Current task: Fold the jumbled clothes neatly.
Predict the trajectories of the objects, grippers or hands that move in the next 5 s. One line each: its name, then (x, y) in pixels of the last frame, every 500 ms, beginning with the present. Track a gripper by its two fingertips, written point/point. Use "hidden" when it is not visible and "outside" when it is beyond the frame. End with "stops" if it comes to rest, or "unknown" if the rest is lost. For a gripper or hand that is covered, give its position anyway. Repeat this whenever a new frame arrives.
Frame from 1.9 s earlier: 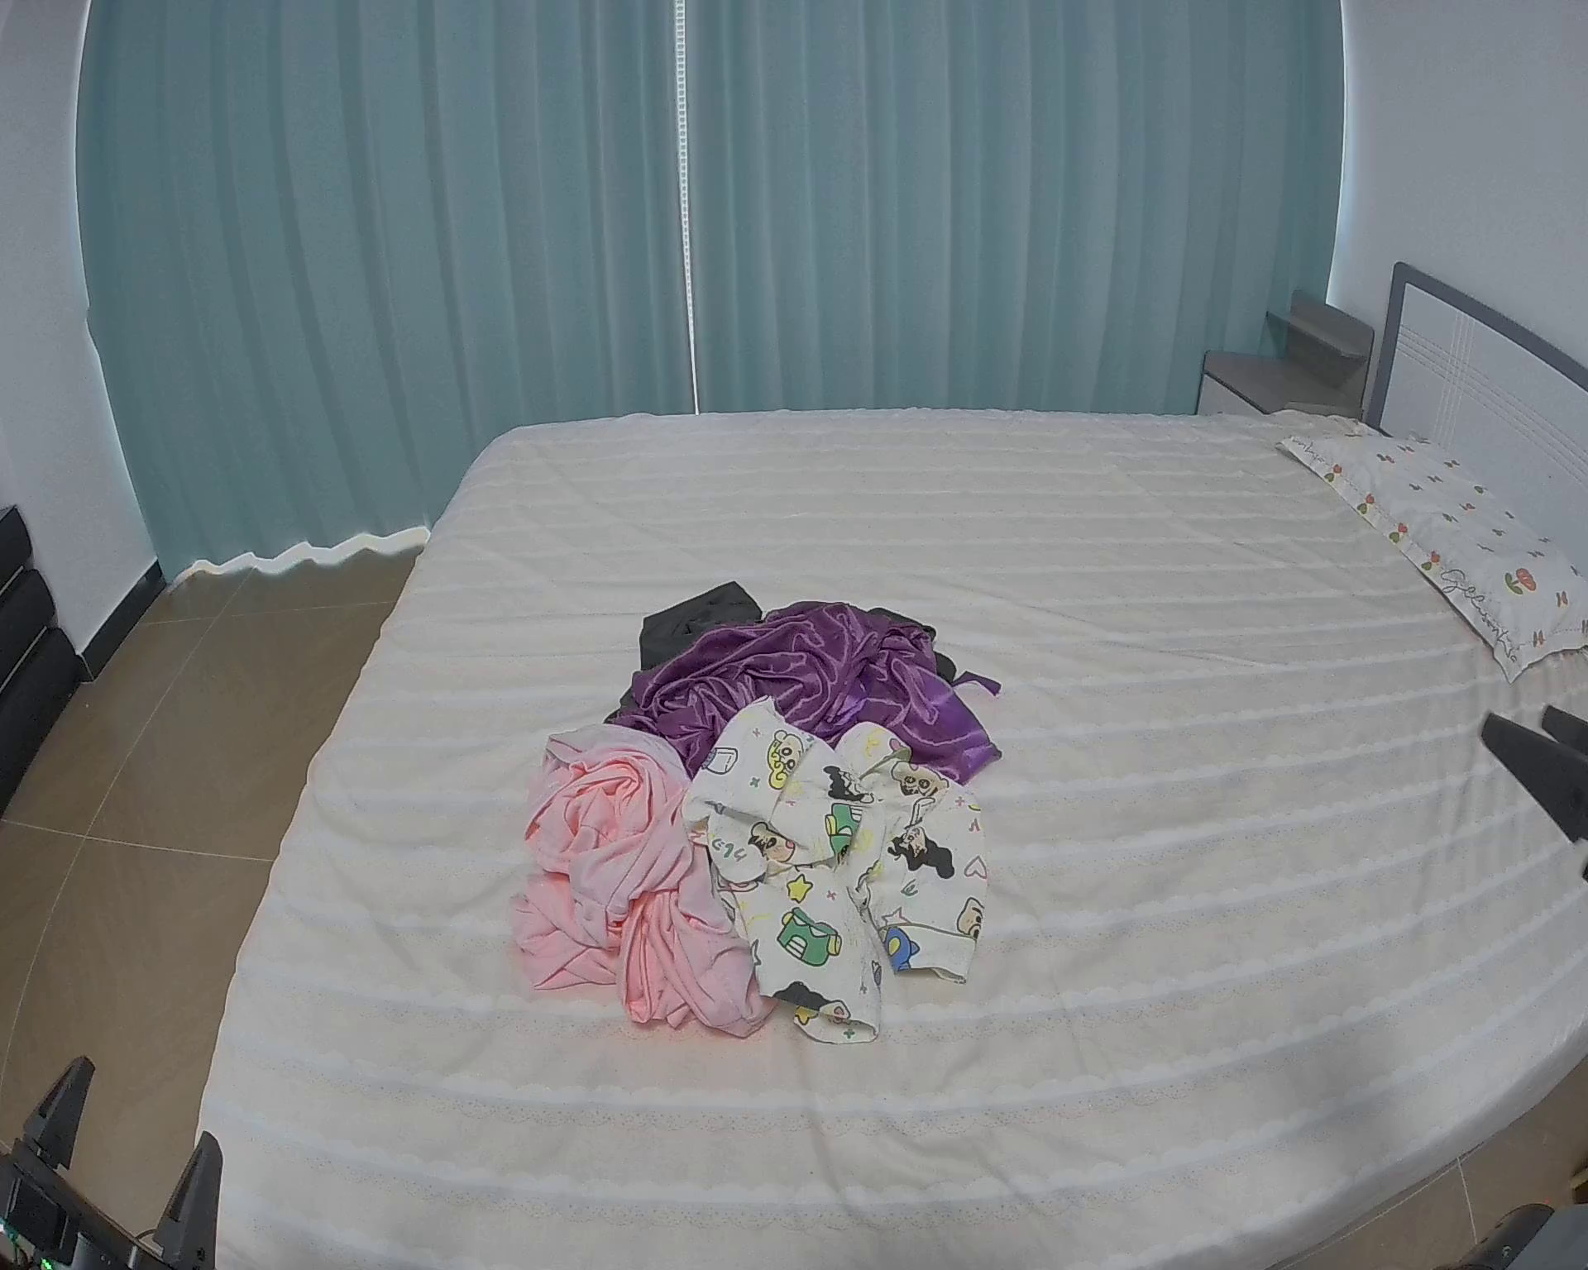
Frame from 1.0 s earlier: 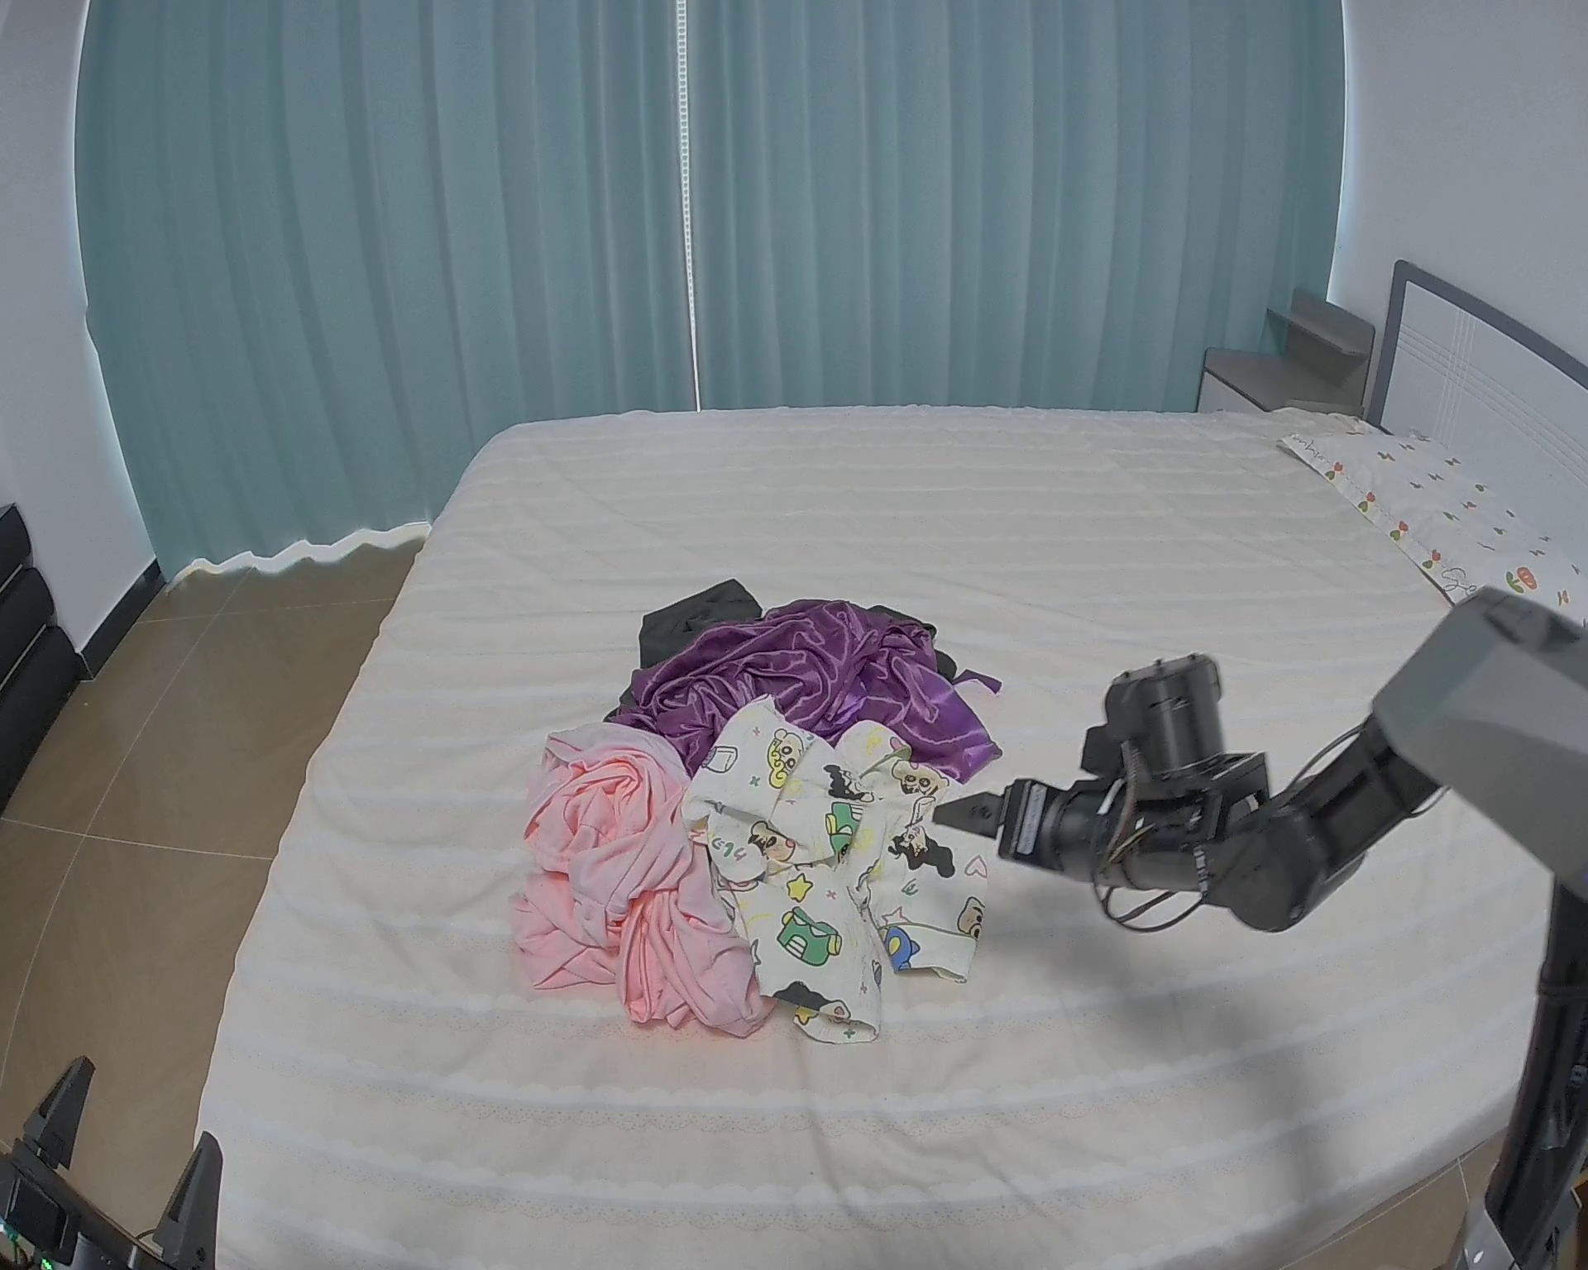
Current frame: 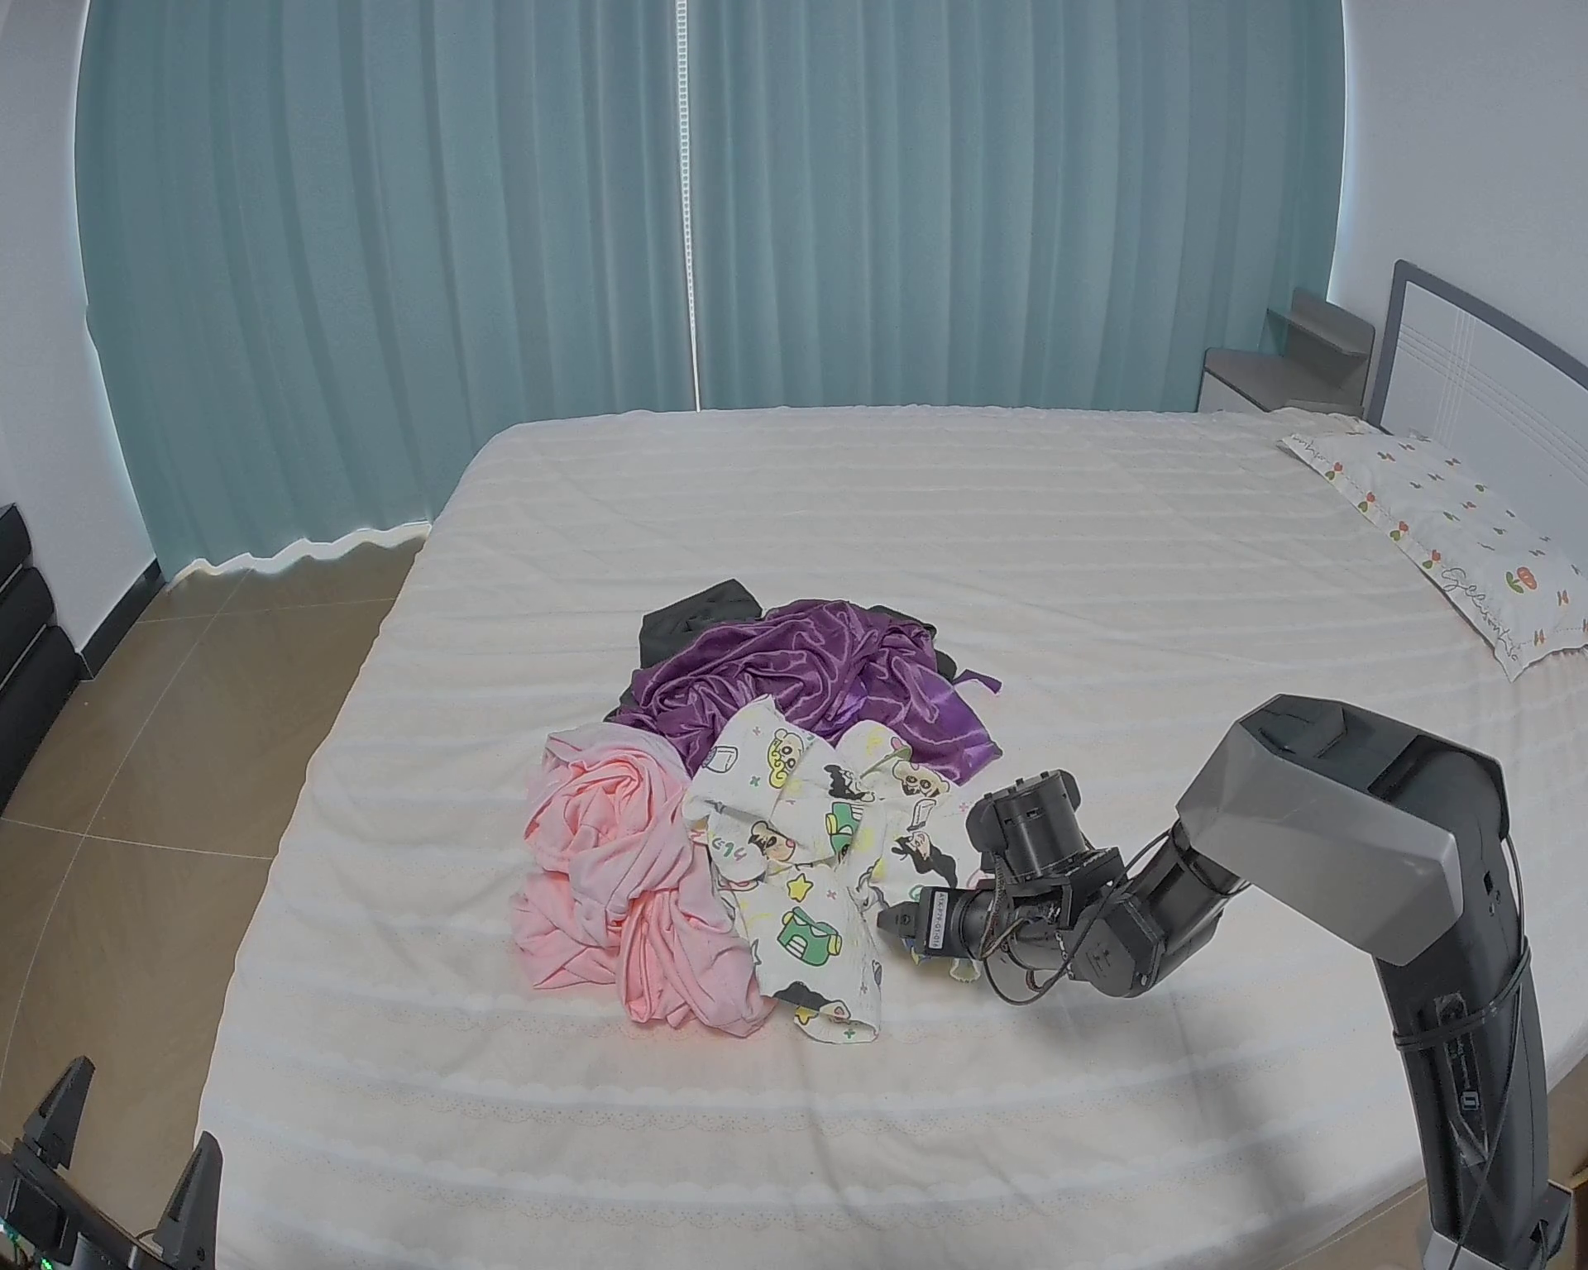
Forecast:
white cartoon-print pajama shirt: (834, 861) (834, 861) (834, 861) (881, 858) (946, 808) (958, 724) (937, 697) (923, 700) (930, 736) (941, 779) (953, 822)
robot's left gripper: (91, 1063)/(208, 1135) (92, 1063)/(208, 1136) (91, 1063)/(208, 1136) (45, 1020)/(154, 1098) (123, 857)/(214, 974) (508, 824)/(625, 928) (772, 926)/(923, 986) (752, 908)/(907, 930) (735, 935)/(877, 953) (772, 971)/(786, 973) (687, 965)/(693, 966)
robot's right gripper: (893, 918)/(972, 926) (952, 922)/(959, 923) (1009, 911)/(1016, 911) (1087, 799)/(1092, 799) (1079, 593)/(1083, 595) (1017, 312)/(1022, 318) (955, 298)/(962, 304) (948, 321)/(955, 327) (953, 311)/(959, 317) (965, 312)/(971, 318) (1043, 479)/(1049, 483)

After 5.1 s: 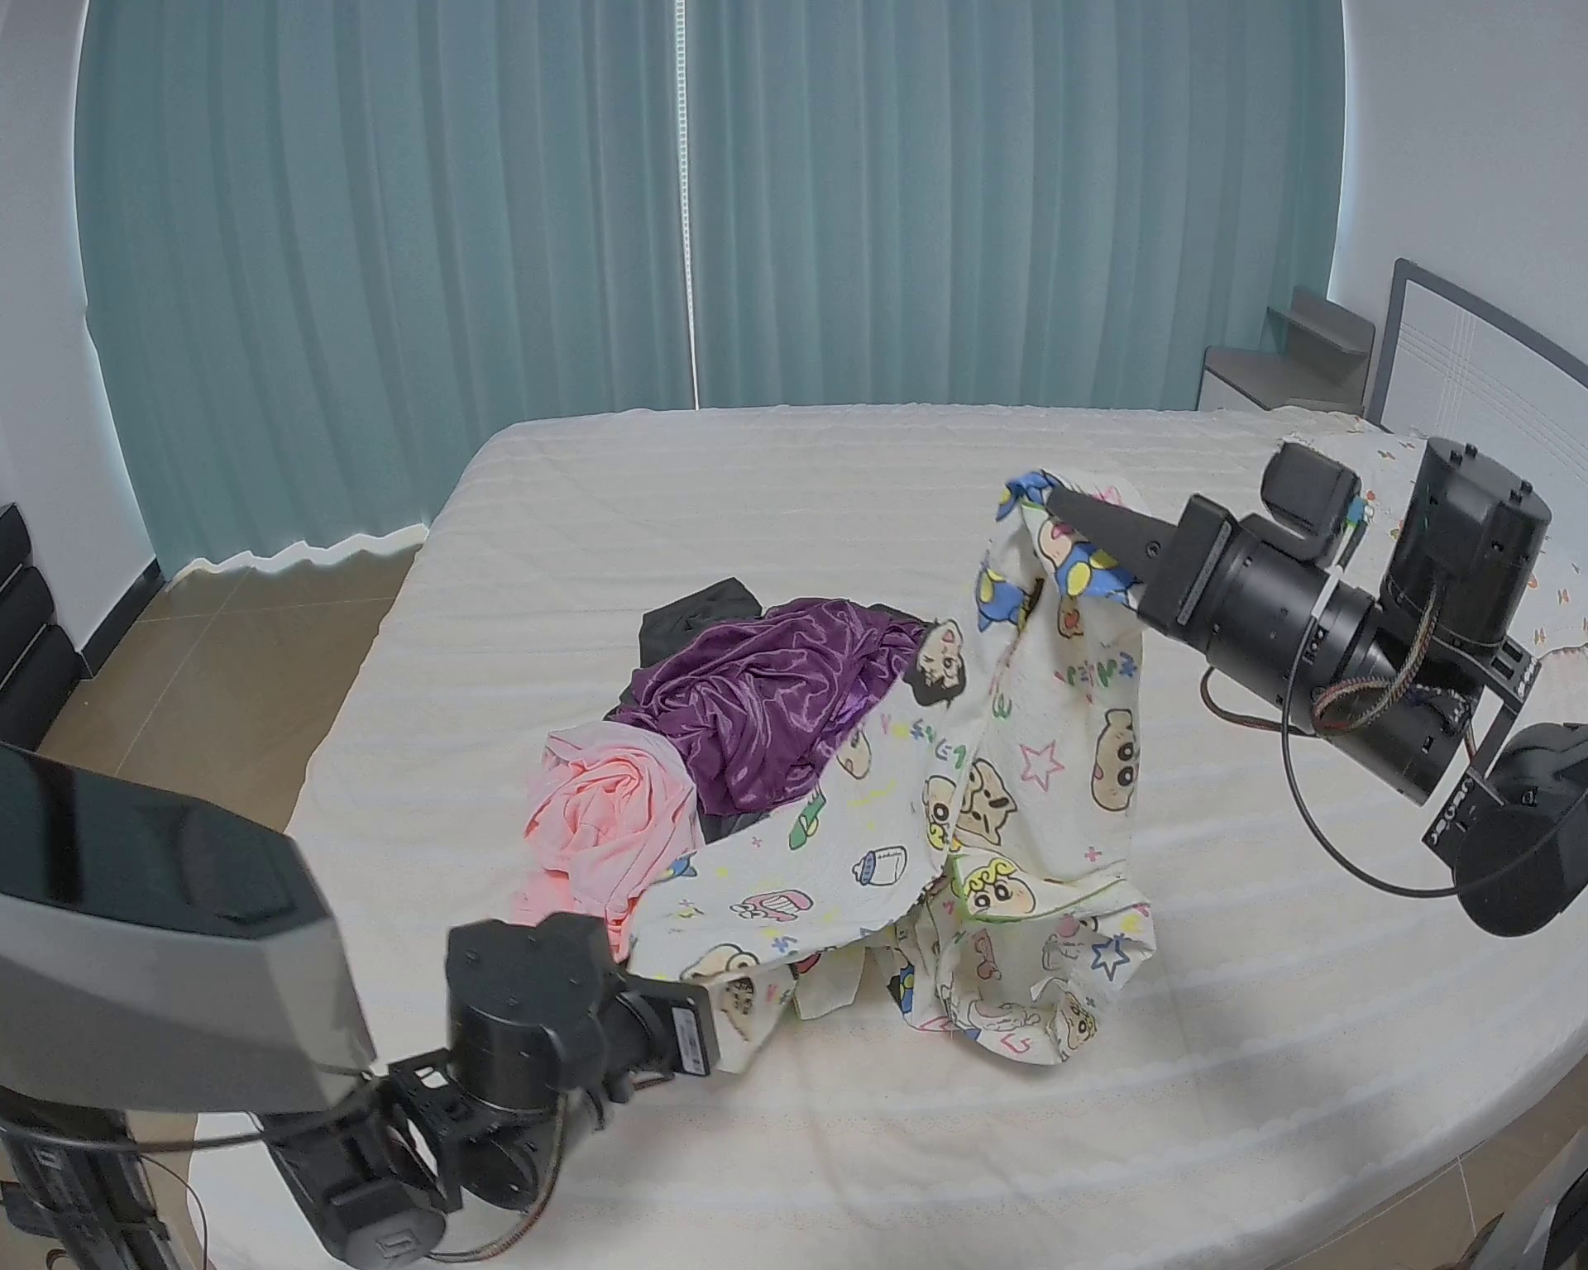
white cartoon-print pajama shirt: (955, 831) (908, 717) (918, 740) (939, 785) (945, 779) (951, 773) (953, 773) (939, 790) (939, 805) (961, 816) (984, 827)
robot's left gripper: (650, 919)/(656, 920) (481, 560)/(488, 559) (430, 501)/(436, 498) (550, 729)/(556, 727) (553, 733)/(559, 731) (554, 732)/(560, 729) (560, 730)/(565, 728) (573, 735)/(579, 732) (612, 738)/(617, 735) (653, 757)/(660, 755) (717, 753)/(724, 751)
robot's right gripper: (1073, 517)/(1079, 520) (1203, 440)/(1208, 445) (1269, 364)/(1273, 370) (1192, 562)/(1196, 567) (1191, 585)/(1195, 590) (1222, 567)/(1226, 572) (1234, 557)/(1238, 562) (1243, 557)/(1246, 562) (1270, 563)/(1274, 568) (1315, 579)/(1318, 584) (1333, 587)/(1336, 592)

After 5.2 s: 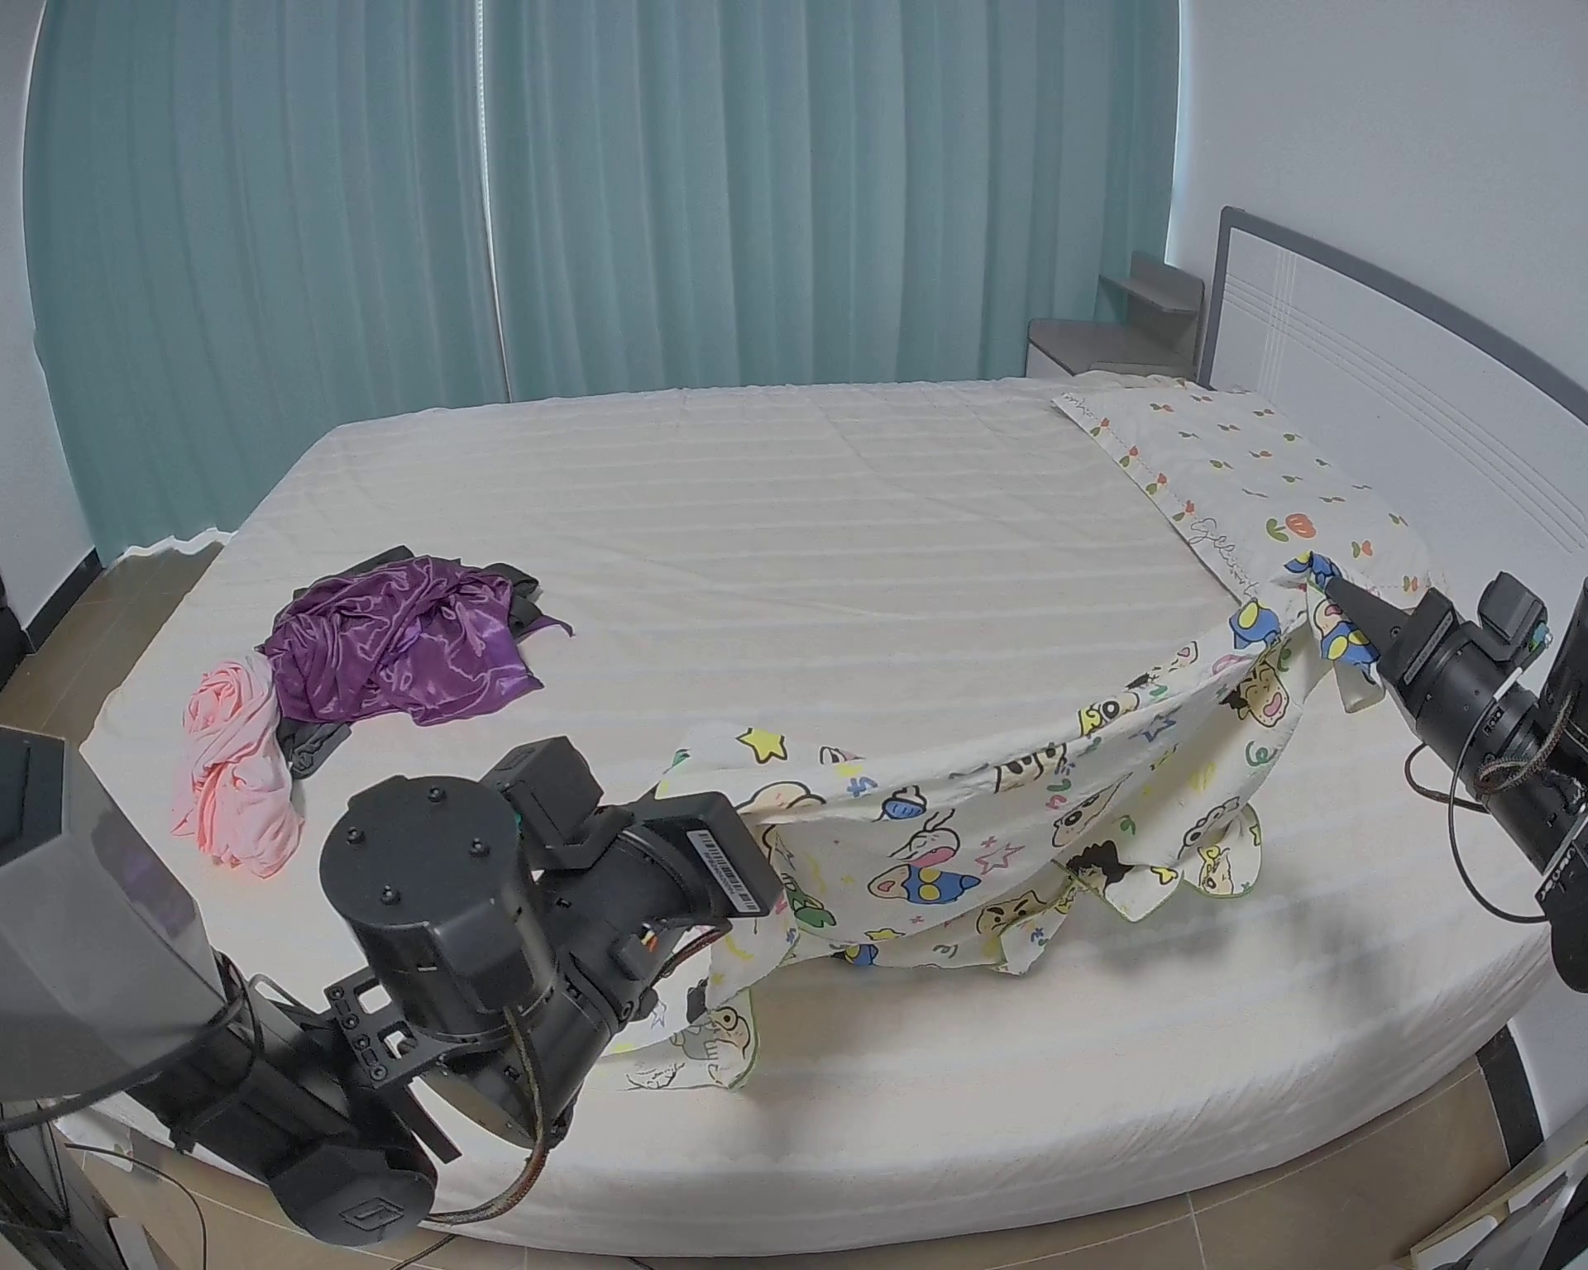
white cartoon-print pajama shirt: (992, 831) (995, 835) (999, 840) (1008, 849) (1003, 899) (984, 934) (981, 882) (950, 891) (943, 903) (935, 943) (928, 976)
robot's left gripper: (725, 744)/(732, 742) (726, 752)/(733, 750) (722, 773)/(730, 772) (623, 732)/(630, 731) (424, 723)/(430, 722) (474, 798)/(480, 797) (563, 749)/(569, 747) (577, 692)/(582, 690) (629, 709)/(634, 707) (578, 718)/(669, 678) (522, 710)/(609, 665)
robot's right gripper: (1336, 588)/(1339, 592) (1340, 596)/(1344, 601) (1333, 638)/(1336, 642) (1430, 640)/(1429, 642) (1572, 590)/(1567, 591) (1504, 578)/(1502, 581) (1384, 565)/(1386, 568) (1300, 536)/(1304, 539) (1216, 552)/(1219, 555) (1141, 577)/(1199, 617) (1140, 595)/(1195, 644)

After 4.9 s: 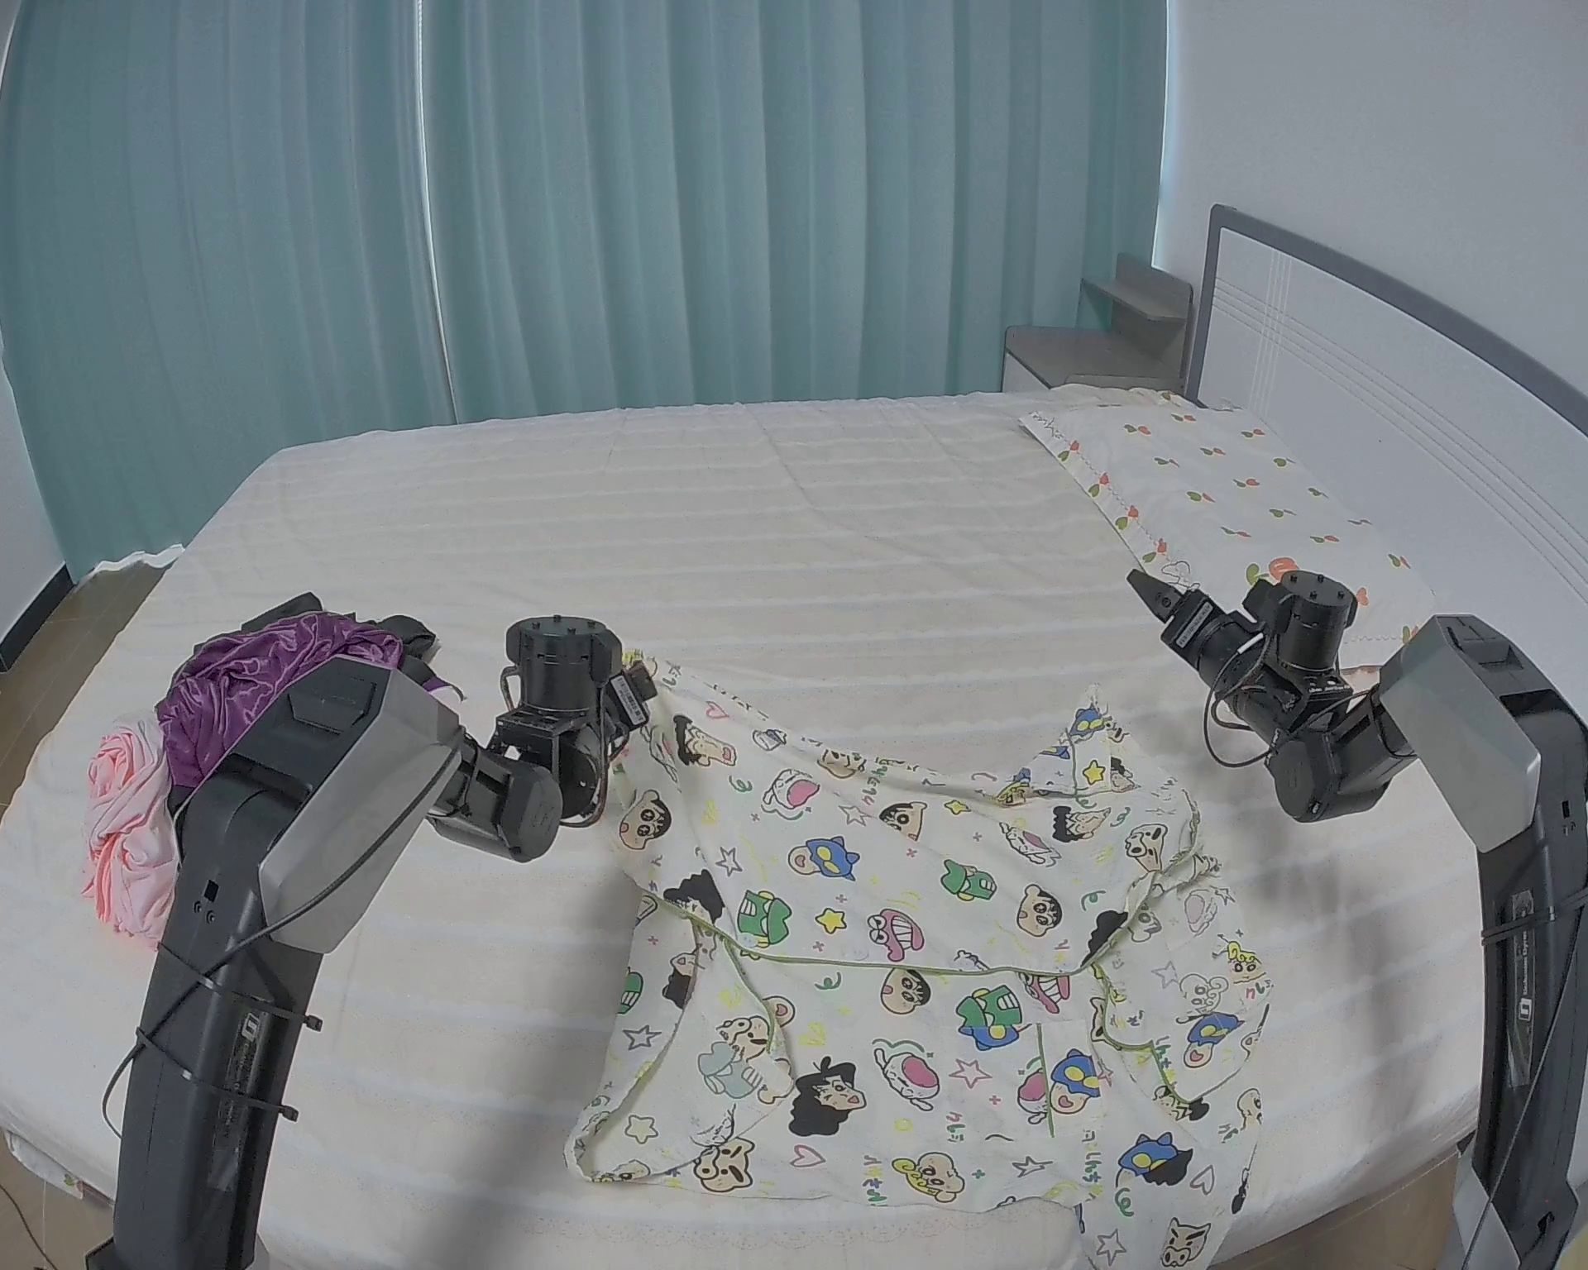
robot's left gripper: (533, 715)/(621, 670) (504, 679)/(593, 635) (633, 858)/(748, 828) (712, 1037)/(854, 1044) (730, 1033)/(868, 1042) (722, 1049)/(858, 1059) (703, 1019)/(833, 1019) (723, 1012)/(846, 1016) (733, 1020)/(786, 1023) (708, 1006)/(713, 1007) (599, 974)/(604, 975)
robot's right gripper: (1140, 585)/(1194, 634) (1154, 663)/(1209, 713) (1204, 741)/(1256, 789) (1230, 826)/(1279, 874) (1235, 830)/(1285, 878) (1231, 835)/(1282, 883) stops

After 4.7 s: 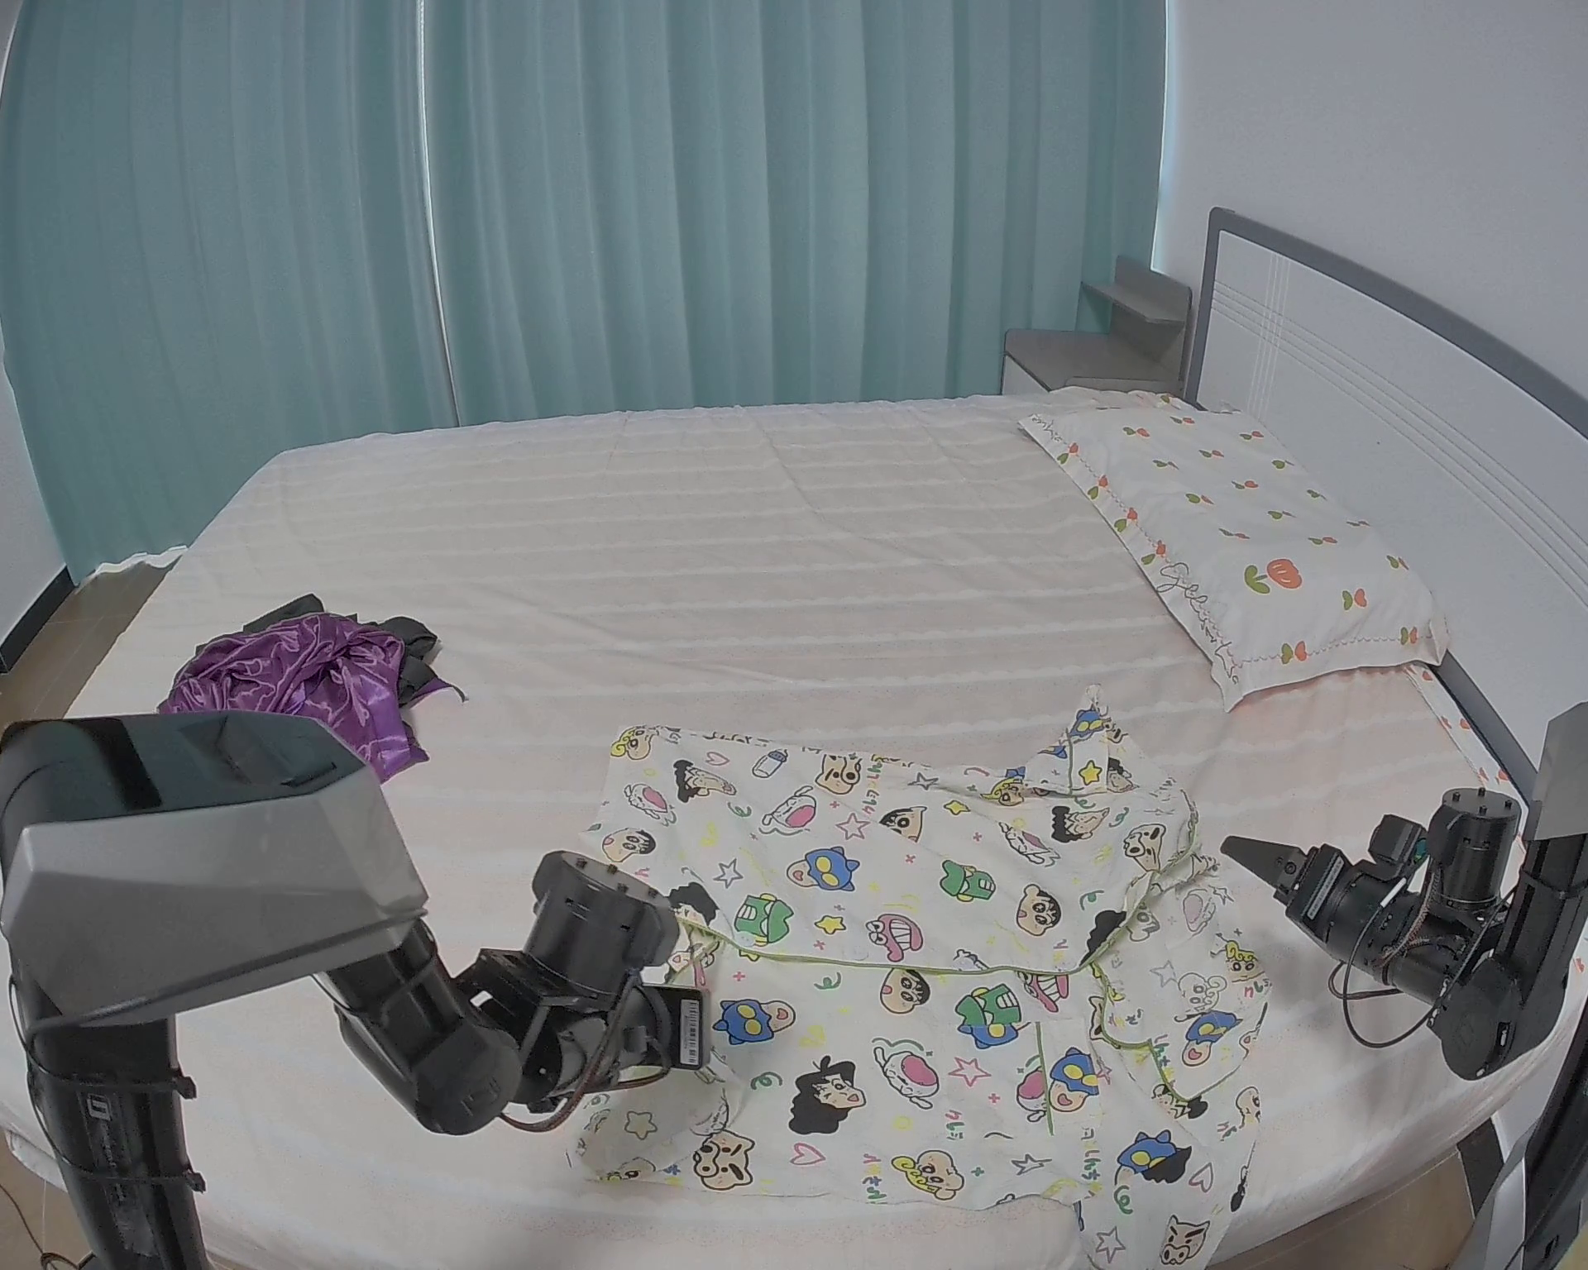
white cartoon-print pajama shirt: (925, 980) (913, 980) (906, 980) (904, 978) (903, 977) (903, 977) (901, 961) (899, 898) (898, 863) stops
robot's left gripper: (658, 1000)/(663, 1001) (570, 961)/(575, 961) (565, 897)/(570, 897) (536, 891)/(602, 891) (480, 944)/(580, 919) (519, 1093)/(619, 1056) (532, 1129)/(632, 1090) (523, 1117)/(620, 1068) (538, 1037)/(625, 975) (564, 998)/(633, 949) (566, 988)/(570, 985)
robot's right gripper: (1230, 844)/(1280, 891) (1229, 847)/(1279, 894) (1228, 849)/(1279, 896) (1226, 857)/(1277, 903) (1221, 896)/(1275, 933) (1218, 910)/(1272, 945) (1215, 918)/(1270, 953) (1209, 935)/(1265, 965) (1204, 945)/(1262, 972) (1196, 976)/(1260, 986) (1174, 1048)/(1245, 1035)

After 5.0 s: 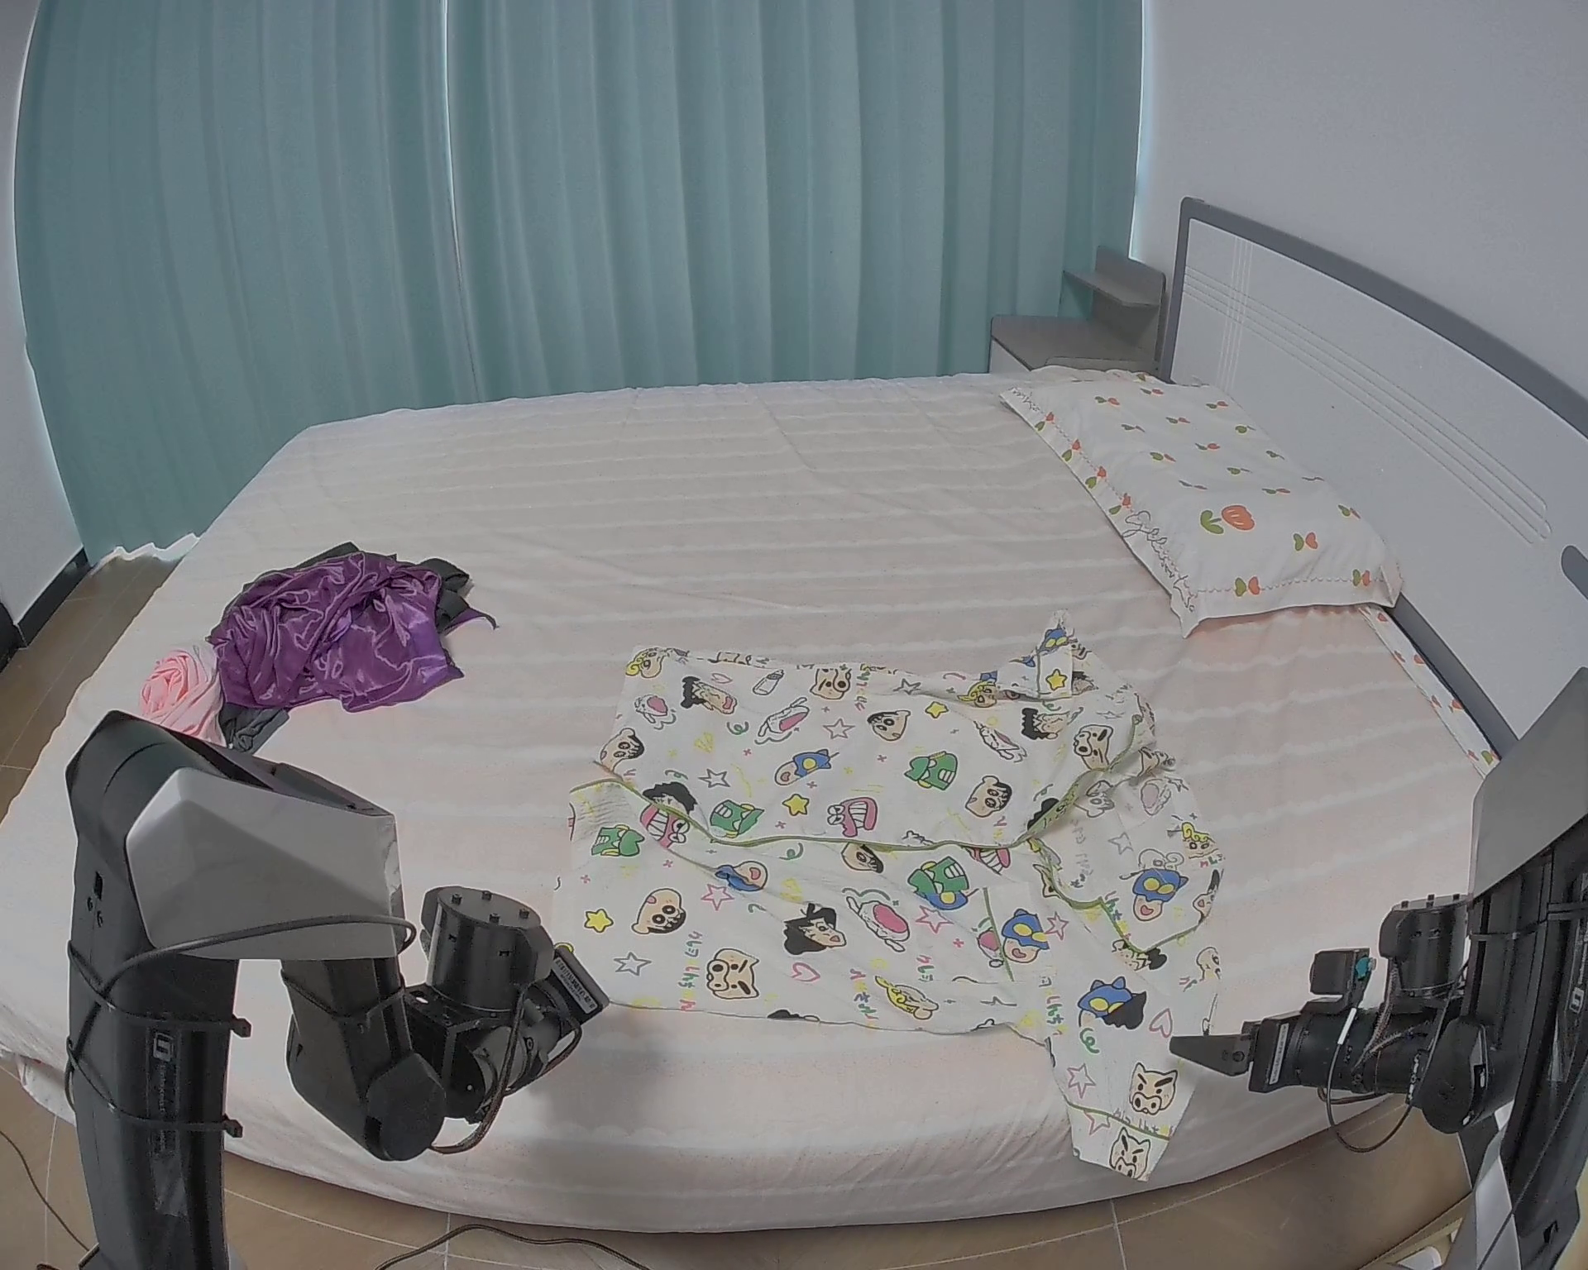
robot's left gripper: (566, 988)/(570, 985) (558, 983)/(561, 980) (524, 1028)/(613, 977) (542, 995)/(634, 952) (581, 977)/(586, 975) (553, 948)/(558, 945) (526, 932)/(531, 930) (515, 933)/(519, 930) (518, 939)/(522, 936) (531, 978)/(536, 976) (525, 1028)/(531, 1026)
robot's right gripper: (1174, 1048)/(1245, 1035) (1152, 1101)/(1228, 1080) (1152, 1101)/(1228, 1081) (1151, 1103)/(1227, 1082) (1147, 1117)/(1223, 1089) (1122, 1140)/(1205, 1102) (1096, 1141)/(1181, 1103) (1085, 1130)/(1171, 1103) (1092, 1111)/(1132, 1098) (1143, 1108)/(1146, 1107) (1157, 1107)/(1160, 1106)

